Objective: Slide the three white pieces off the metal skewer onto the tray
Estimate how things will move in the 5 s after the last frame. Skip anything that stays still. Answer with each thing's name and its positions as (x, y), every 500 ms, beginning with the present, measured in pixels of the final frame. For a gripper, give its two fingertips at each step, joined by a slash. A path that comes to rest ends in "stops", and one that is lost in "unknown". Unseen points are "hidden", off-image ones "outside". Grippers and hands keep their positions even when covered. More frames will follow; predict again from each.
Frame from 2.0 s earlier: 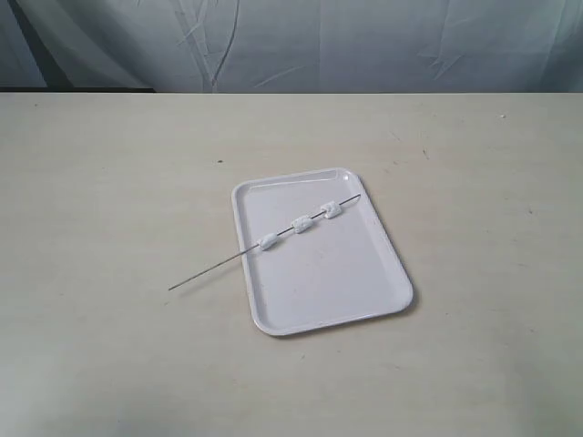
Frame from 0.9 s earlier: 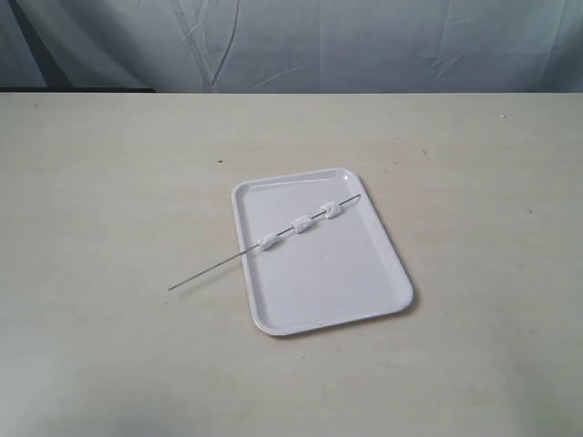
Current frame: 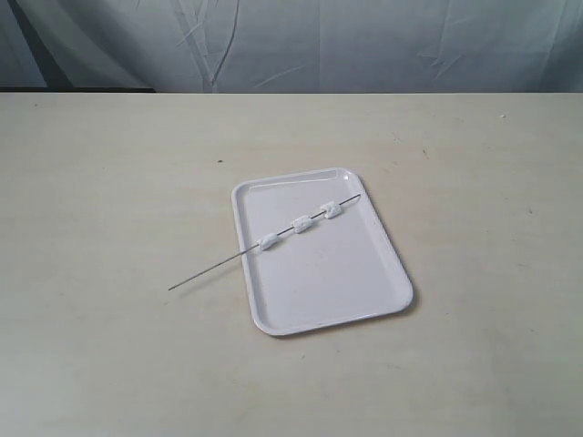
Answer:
metal skewer: (264, 242) (264, 242) (264, 242) (264, 242) (264, 242) (264, 242) (264, 242) (273, 248) (270, 221) (250, 216) (241, 231)
small white piece: (332, 209) (332, 209) (332, 209) (332, 209) (332, 209) (332, 209) (332, 209) (341, 219) (339, 186) (317, 172) (310, 186)
small white piece: (302, 224) (302, 224) (302, 224) (302, 224) (302, 224) (302, 224) (302, 224) (310, 232) (308, 201) (289, 189) (282, 204)
small white piece: (268, 241) (268, 241) (268, 241) (268, 241) (268, 241) (268, 241) (268, 241) (275, 249) (274, 219) (257, 211) (250, 225)
robot's left gripper: outside outside outside (208, 205)/(208, 205) (210, 253)/(218, 261) (214, 258)/(225, 272) (215, 271)/(223, 282) (221, 277)/(221, 279) (221, 256)/(222, 257) (200, 256)/(201, 257) (199, 272)/(200, 272)
robot's right gripper: outside outside outside (410, 141)/(410, 141) (395, 206)/(395, 206) (385, 211)/(385, 211) (358, 198)/(358, 198) (350, 189)/(350, 189) (342, 188)/(342, 188) (320, 174)/(320, 174) (300, 162)/(332, 182)

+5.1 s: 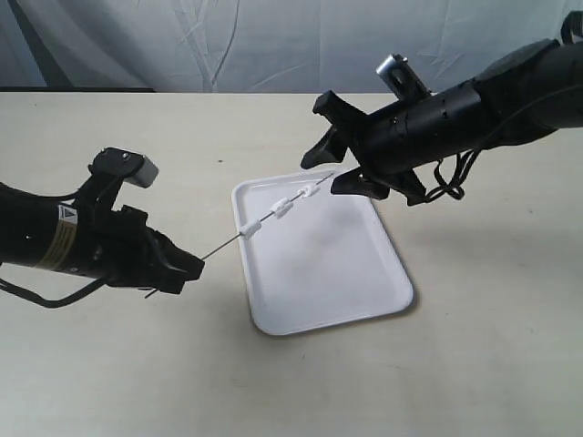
metal skewer: (240, 235) (232, 216) (236, 220) (239, 224) (234, 237) (223, 262) (212, 272) (198, 262) (193, 231) (214, 233) (231, 238)
small white piece: (310, 190) (302, 168) (308, 172) hidden hidden hidden hidden hidden (264, 213) stops
small white piece: (281, 208) (274, 186) (279, 190) (283, 190) (278, 200) (265, 226) (253, 235) (240, 221) (231, 191) hidden hidden
small white piece: (250, 229) (242, 209) (246, 213) (250, 216) (244, 227) (232, 254) (220, 265) (210, 250) (203, 221) (223, 224) (241, 229)
robot's left gripper: (199, 271)/(200, 272) (191, 248)/(192, 248) (193, 259)/(194, 260) (198, 262)/(199, 263) (192, 287)/(193, 288) (174, 308)/(175, 309) (163, 338)/(164, 339) (161, 312)/(162, 312) (155, 282)/(157, 283) (176, 286)/(178, 286) (190, 287)/(192, 287)
robot's right gripper: (302, 159)/(330, 184) (293, 170)/(316, 195) (289, 158)/(312, 182) (294, 161)/(311, 179) (297, 167)/(305, 176) (302, 168)/(310, 176) (322, 166)/(330, 173) (300, 202)/(308, 208) (262, 213)/(286, 232) (243, 193)/(266, 212) (255, 195)/(270, 207)

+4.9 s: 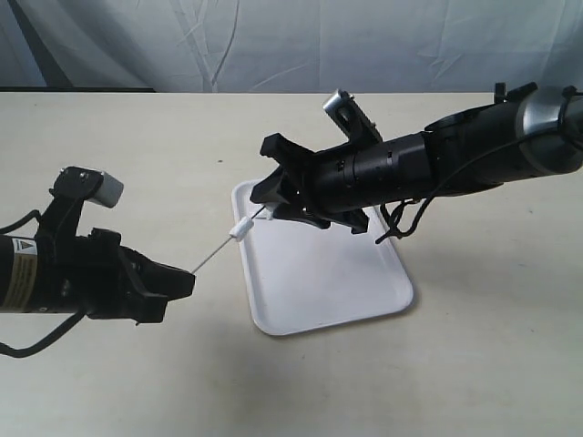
metal skewer: (232, 238) (228, 241) (216, 279) (212, 288) (203, 283) (206, 253) (217, 242) (228, 230) (235, 227) (236, 237) (230, 248)
small white piece: hidden hidden hidden hidden hidden (298, 240) (295, 244) (293, 248) stops
small white piece: (241, 229) (238, 233) (227, 267) (220, 280) (208, 278) (207, 252) hidden hidden hidden hidden hidden
robot's left gripper: (191, 287)/(192, 287) (187, 296)/(188, 297) (176, 337)/(177, 338) (168, 362)/(169, 363) (159, 345)/(161, 345) (165, 304)/(167, 305) (171, 277)/(173, 278) (196, 278)/(197, 279) (207, 272)/(208, 273) (203, 285)/(204, 285) (192, 308)/(193, 309)
robot's right gripper: (251, 192)/(274, 209) (260, 196)/(269, 203) (278, 195)/(287, 201) (319, 157)/(327, 162) (320, 174)/(327, 179) (275, 217)/(301, 232) (231, 212)/(255, 226) (227, 213)/(251, 227) (234, 215)/(249, 223) (239, 213)/(247, 218) (245, 216)/(255, 221)

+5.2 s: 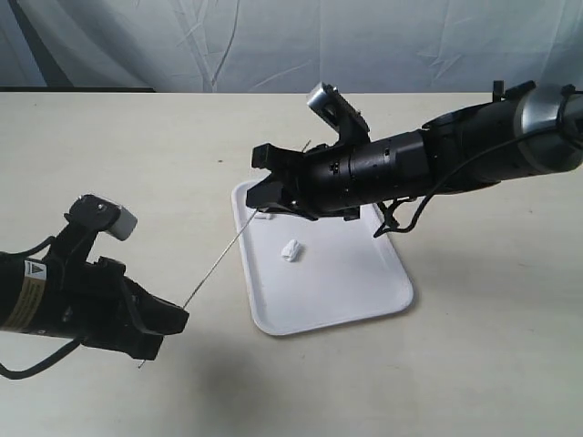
metal skewer: (225, 253) (203, 297) (204, 277) (212, 247) (251, 179) (287, 205) (292, 247) (302, 275) stops
small white piece: (291, 250) (291, 250) (291, 250) (291, 250) (291, 250) (291, 250) (286, 249) (264, 244) (257, 241) stops
robot's left gripper: (183, 323)/(184, 323) (167, 374)/(168, 375) (165, 382)/(166, 382) (181, 321)/(183, 321) (224, 242)/(225, 242) (265, 264)/(266, 264) (273, 293)/(277, 292) (261, 280)/(277, 276) (103, 94)/(114, 97) outside/(5, 81) outside/(32, 160)
robot's right gripper: (247, 200)/(257, 205) (262, 168)/(272, 173) (289, 151)/(299, 157) (302, 195)/(312, 199) (296, 202)/(324, 214) (288, 189)/(316, 196) (295, 129)/(325, 136) (331, 65)/(365, 64) outside outside outside

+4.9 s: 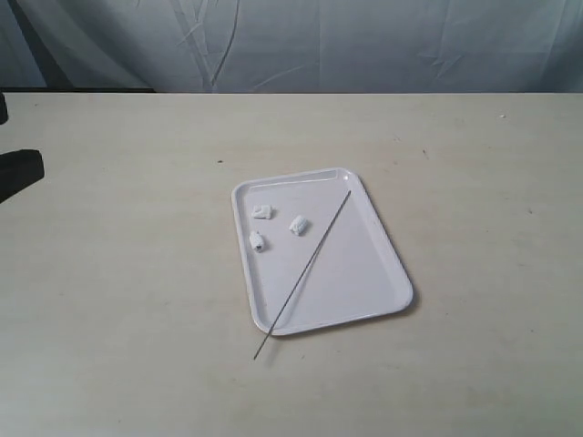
robot's left gripper: outside/(32, 160) outside/(32, 160) outside outside outside outside outside outside stops

